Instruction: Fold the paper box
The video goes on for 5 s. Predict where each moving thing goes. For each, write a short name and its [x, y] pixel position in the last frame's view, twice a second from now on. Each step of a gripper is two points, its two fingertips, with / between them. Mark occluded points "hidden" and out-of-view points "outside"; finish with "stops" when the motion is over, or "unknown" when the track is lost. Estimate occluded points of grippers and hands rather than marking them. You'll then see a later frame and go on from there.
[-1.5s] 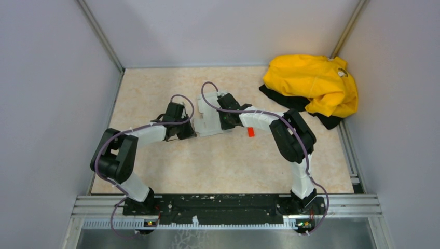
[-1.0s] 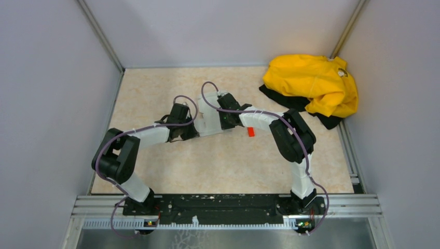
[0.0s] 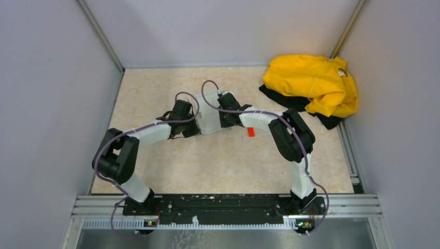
robot's left gripper: [201, 132]/[201, 132] [205, 128]/[205, 128] [209, 127]/[209, 127] [199, 134]/[204, 133] [199, 139]/[203, 138] [196, 139]/[200, 137] [198, 134]/[201, 132] [201, 132]/[202, 131] [204, 129]/[205, 128] stops

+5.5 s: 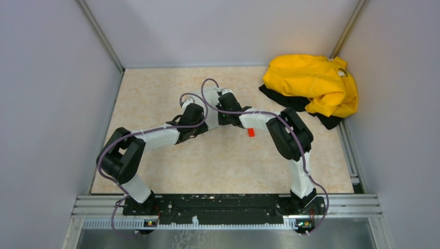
robot's left gripper: [202, 128]/[207, 126] [205, 126]/[209, 124] [207, 124]/[210, 123] [211, 122]/[214, 120] [209, 108]/[210, 108] [198, 124]/[198, 124] [199, 127]/[199, 127] [198, 122]/[198, 122] [200, 120]/[200, 120] [202, 119]/[202, 119] [201, 113]/[201, 113]

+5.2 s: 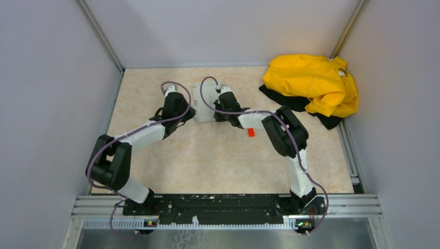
robot's left gripper: [194, 110]/[194, 110] [190, 118]/[190, 118] [191, 119]/[191, 119] [192, 117]/[192, 117] [195, 115]/[195, 115] [197, 116]/[197, 116] [202, 115]/[202, 115] [204, 117]/[204, 117] [206, 121]/[206, 121] stops

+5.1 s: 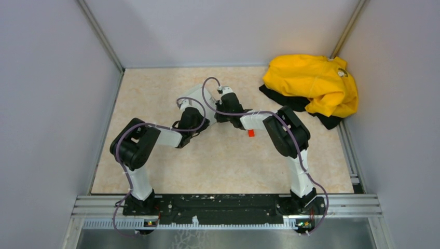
flat white paper box: [200, 107] [212, 115] [219, 119] [219, 118] [220, 118] [221, 118] [221, 118] [217, 114] [214, 113] [211, 112] [210, 112]
robot's left gripper: [209, 121]/[209, 121] [204, 124]/[205, 124] [191, 114]/[197, 111] [188, 129]/[196, 125] [189, 137]/[197, 133] [204, 149]/[212, 145] [206, 136]/[214, 132] [197, 118]/[205, 113] [184, 99]/[192, 94] [180, 116]/[188, 111] [181, 117]/[192, 110]
robot's right gripper: [216, 119]/[216, 119] [223, 132]/[224, 132] [224, 122]/[232, 119] [226, 118]/[236, 113] [233, 113]/[243, 108] [233, 104]/[242, 101] [231, 106]/[239, 104] [233, 120]/[239, 118] [216, 133]/[223, 130] [227, 105]/[235, 104] [229, 113]/[235, 112]

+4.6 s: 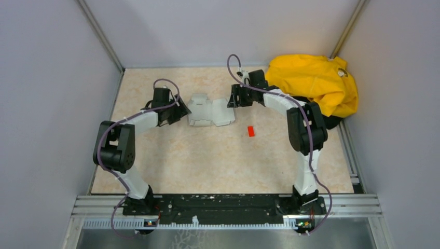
flat white paper box: [210, 112] [210, 112] [208, 113] [204, 113] [204, 113] [204, 113] stops
robot's left gripper: [180, 118]/[190, 111] [184, 116]/[190, 112] [185, 108]/[190, 105] [184, 102]/[187, 101] [172, 105]/[186, 99] [171, 105]/[174, 104] [178, 109]/[178, 109] [186, 103]/[186, 103] [192, 102]/[192, 102] [181, 102]/[181, 102] [179, 105]/[182, 103]
robot's right gripper: [227, 107]/[235, 106] [229, 113]/[235, 112] [227, 116]/[232, 115] [221, 127]/[225, 127] [223, 119]/[229, 119] [220, 117]/[221, 117] [220, 122]/[221, 122] stops

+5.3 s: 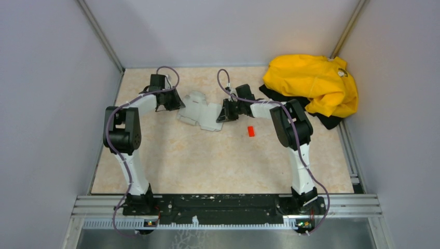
flat white paper box: [201, 113] [202, 113] [204, 113] [207, 112] [209, 112] [211, 114] [218, 123] [220, 125] [222, 128] [225, 132] [229, 136]
robot's left gripper: [181, 107]/[185, 106] [184, 106]/[184, 106] [187, 104]/[187, 104] [191, 100]/[191, 100] [191, 101]/[191, 101] [195, 101]/[195, 101] [205, 107]/[205, 107] [209, 107]/[209, 107] [211, 110]/[211, 110] [214, 112]/[214, 112] [217, 118]/[217, 118]
robot's right gripper: [217, 122]/[218, 122] [217, 122]/[218, 122] [218, 122]/[219, 122] [221, 124]/[222, 124] [229, 119]/[230, 119] [240, 102]/[241, 103] [239, 100]/[240, 100] [233, 101]/[235, 102] [231, 106]/[233, 106] [229, 112]/[230, 111] [229, 117]/[230, 117]

